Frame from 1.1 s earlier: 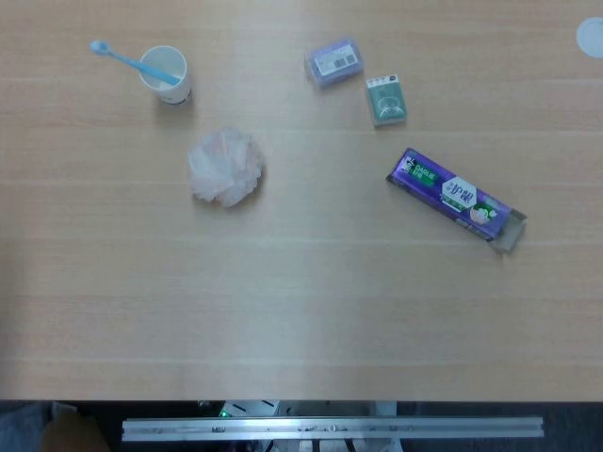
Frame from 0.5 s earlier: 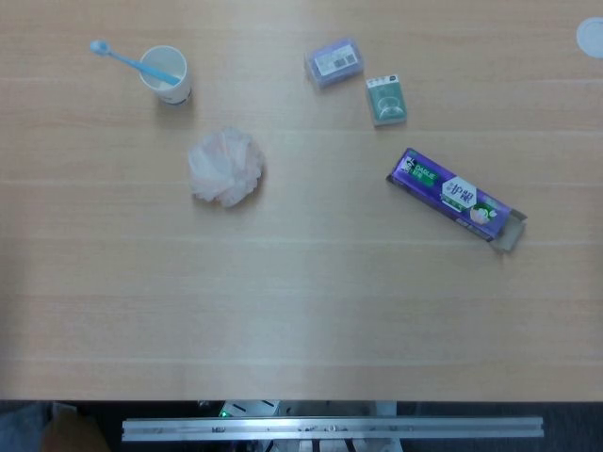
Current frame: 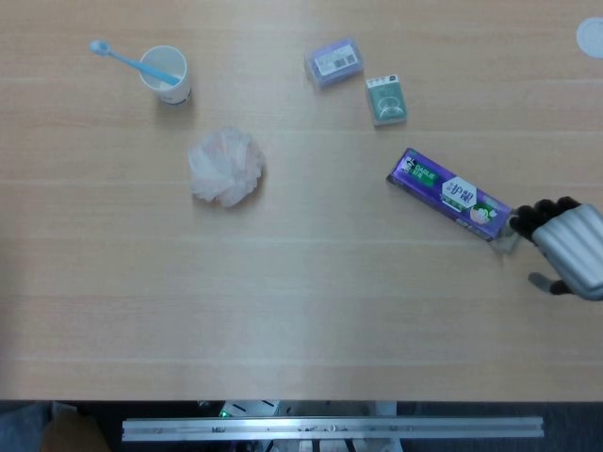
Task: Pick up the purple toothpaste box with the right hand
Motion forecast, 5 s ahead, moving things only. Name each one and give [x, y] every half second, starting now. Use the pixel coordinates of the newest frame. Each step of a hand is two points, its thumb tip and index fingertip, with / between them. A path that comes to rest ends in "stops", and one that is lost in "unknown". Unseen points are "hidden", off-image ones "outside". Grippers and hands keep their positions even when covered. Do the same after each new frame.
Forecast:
purple toothpaste box: [453, 197] [453, 197] [453, 197] [452, 199] [451, 206] [452, 206] [450, 205] [436, 199] [392, 183] [355, 172] [342, 169]
toothpaste tube with white cap: hidden hidden hidden hidden hidden hidden hidden hidden [420, 188] [422, 187] [452, 192]
five-fingered robot hand: [531, 277]/[504, 231] [526, 244]/[497, 185] [474, 216]/[451, 145] [425, 229]/[409, 158] [421, 249]/[393, 182] [438, 233]/[394, 173] [429, 233]/[389, 184] [413, 223]/[383, 183] [375, 205]/[352, 160] [343, 195]/[320, 146] [332, 193]/[307, 144]

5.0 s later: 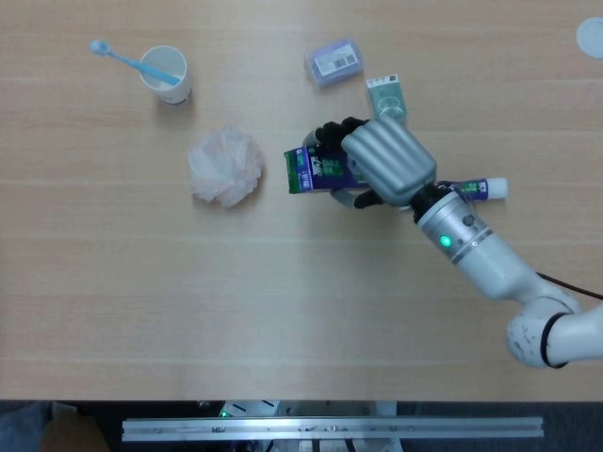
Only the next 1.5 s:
purple toothpaste box: [342, 169] [397, 158] [412, 150] [393, 146]
five-fingered robot hand: [332, 193]/[307, 144] [383, 181]/[357, 138] [410, 177]/[384, 130] [419, 179]/[393, 125]

